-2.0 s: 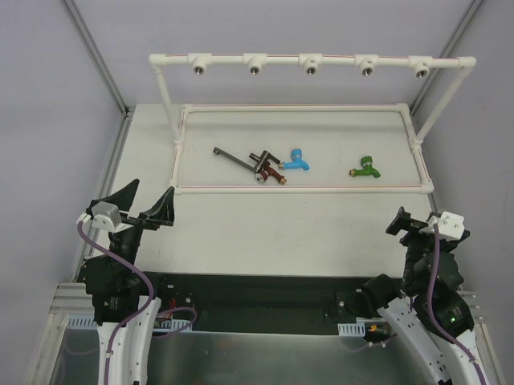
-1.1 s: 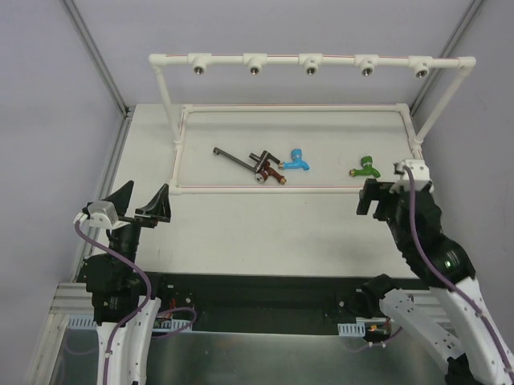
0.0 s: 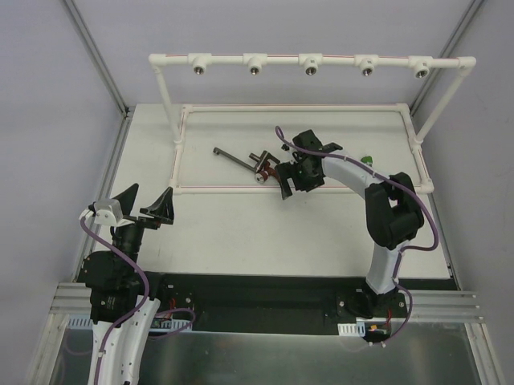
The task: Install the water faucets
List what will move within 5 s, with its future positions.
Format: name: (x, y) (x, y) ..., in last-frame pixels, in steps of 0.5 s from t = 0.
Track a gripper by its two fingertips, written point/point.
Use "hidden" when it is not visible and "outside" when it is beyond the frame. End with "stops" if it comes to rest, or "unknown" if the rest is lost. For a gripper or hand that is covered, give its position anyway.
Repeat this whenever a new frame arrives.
robot's right gripper: (284, 197)/(306, 190) (285, 198)/(306, 189) (286, 194)/(306, 184) (271, 200)/(290, 188) (245, 228)/(263, 213) (285, 197)/(306, 186) (291, 204)/(311, 192) (293, 203)/(310, 189) (289, 195)/(290, 194) (275, 210)/(280, 201) (283, 199)/(291, 182)

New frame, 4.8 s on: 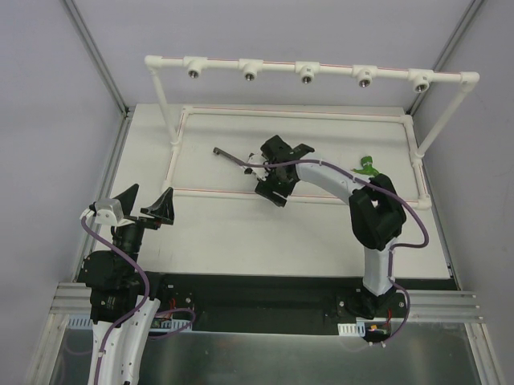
white pipe frame: (305, 128) (305, 128) (302, 128) (288, 128) (270, 132) (257, 141) (257, 141) (257, 141) (256, 141) (252, 139) (251, 139)
robot's left gripper: (137, 183)/(169, 186) (137, 183)/(169, 186) (137, 183)/(169, 186) (137, 183)/(169, 186) (137, 183)/(169, 187) (140, 186)/(172, 190) (149, 185)/(179, 189) (152, 185)/(182, 189) stops
robot's right gripper: (279, 204)/(286, 187) (290, 204)/(297, 188) (294, 202)/(296, 196) (277, 201)/(278, 195) (253, 204)/(255, 199) (237, 211)/(239, 205) (256, 212)/(263, 198) (280, 225)/(284, 217) (280, 223)/(282, 217) (277, 219)/(279, 214) (273, 197)/(283, 184)

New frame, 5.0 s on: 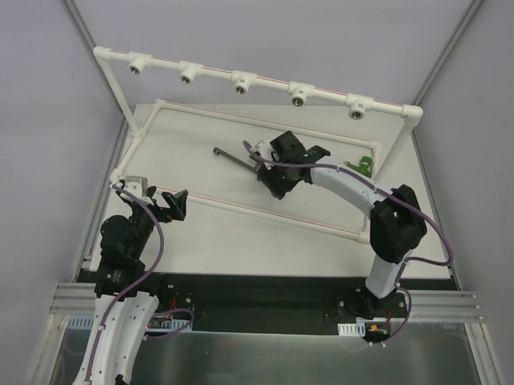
brown faucet with chrome knob: hidden hidden (269, 175) (270, 181) (265, 190) (267, 209) (267, 228) (268, 233) (268, 231) (266, 217) (214, 181)
robot's left gripper: (156, 185)/(185, 189) (154, 185)/(184, 189) (154, 185)/(184, 189) (157, 184)/(186, 190) (204, 176)/(224, 197) (246, 182)/(252, 216) (263, 195)/(260, 231) (273, 212)/(265, 246) (272, 227)/(269, 238) (267, 214)/(266, 226) (220, 181)/(227, 188)
robot's right gripper: (275, 195)/(286, 183) (283, 187)/(297, 182) (277, 181)/(289, 177) (284, 189)/(286, 188) (278, 198)/(281, 196) (281, 216)/(283, 213) (280, 233)/(282, 229) (281, 235)/(282, 231) (279, 235)/(280, 231) (278, 232)/(283, 219) (297, 188)/(320, 169)

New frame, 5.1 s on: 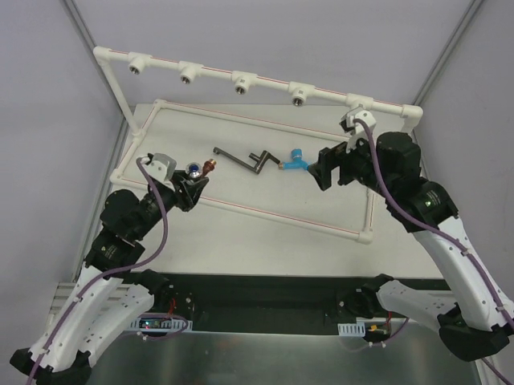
white pipe frame: (251, 139) (251, 139) (251, 139) (251, 139) (251, 139) (251, 141) (254, 147) (259, 154) (265, 162) stops
brown faucet with chrome knob: (199, 171) (185, 158) (174, 145) (163, 133) (169, 136) (174, 141) (166, 138) (153, 128) (140, 119) (133, 109) (130, 100)
green faucet: hidden (360, 168) (360, 168) (360, 168) (360, 168) (360, 168) (359, 170) (359, 175) (358, 179) stops
robot's left gripper: (200, 171)/(208, 176) (187, 161)/(194, 161) (170, 140)/(174, 138) (161, 125)/(165, 123) (171, 133)/(176, 131) (174, 139)/(181, 139) (171, 142)/(178, 142) (162, 135)/(169, 134) (145, 120)/(147, 117) (131, 103)/(131, 100) (128, 97)/(128, 92)
robot's right gripper: (309, 167)/(337, 151) (379, 137)/(415, 139) (367, 145)/(401, 144) (361, 108)/(397, 89) (327, 120)/(346, 90) (319, 109)/(328, 91) (326, 113)/(330, 103) (340, 136)/(346, 126) stops

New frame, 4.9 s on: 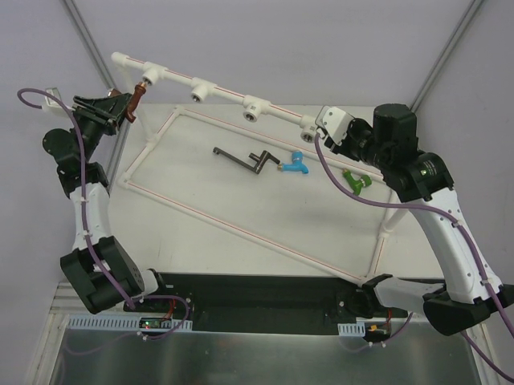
brown faucet with chrome knob: (130, 100) (131, 101) (132, 99) (132, 97) (133, 94) (135, 92) (135, 91) (136, 91) (137, 91) (138, 90) (138, 87)
robot's left gripper: (128, 98)/(128, 93) (129, 99)/(128, 93) (130, 97)/(129, 92) (130, 94)/(128, 89) (134, 92)/(133, 87) (134, 90)/(133, 85) (134, 90)/(133, 85) (136, 91)/(136, 87) (138, 92)/(139, 88) (139, 91)/(142, 88) (139, 86)/(142, 83)

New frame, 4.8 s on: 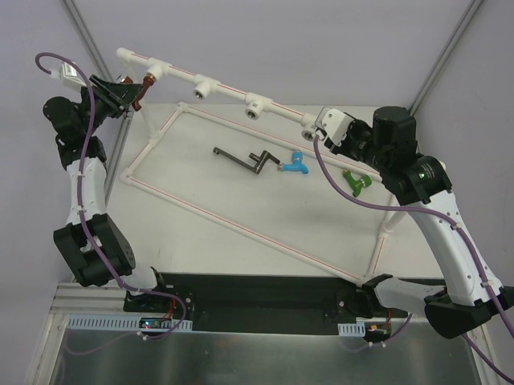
brown faucet with chrome knob: (137, 87) (139, 87) (142, 86) (144, 85) (147, 83) (149, 83) (152, 84) (152, 85) (148, 84) (144, 84) (145, 96)
robot's left gripper: (138, 86)/(140, 83) (140, 86)/(143, 84) (141, 87)/(146, 86) (145, 87)/(152, 87) (144, 85)/(153, 88) (144, 87)/(154, 92) (149, 91)/(158, 98) (147, 92)/(156, 99) (144, 91)/(153, 97) (136, 90)/(146, 94) (133, 92)/(140, 94)
robot's right gripper: (337, 136)/(343, 126) (337, 136)/(343, 126) (338, 136)/(343, 126) (338, 135)/(344, 126) (338, 135)/(344, 126) (338, 135)/(344, 126) (338, 135)/(344, 125) (338, 135)/(344, 126) (338, 135)/(344, 126) (325, 159)/(343, 126) (309, 131)/(325, 95)

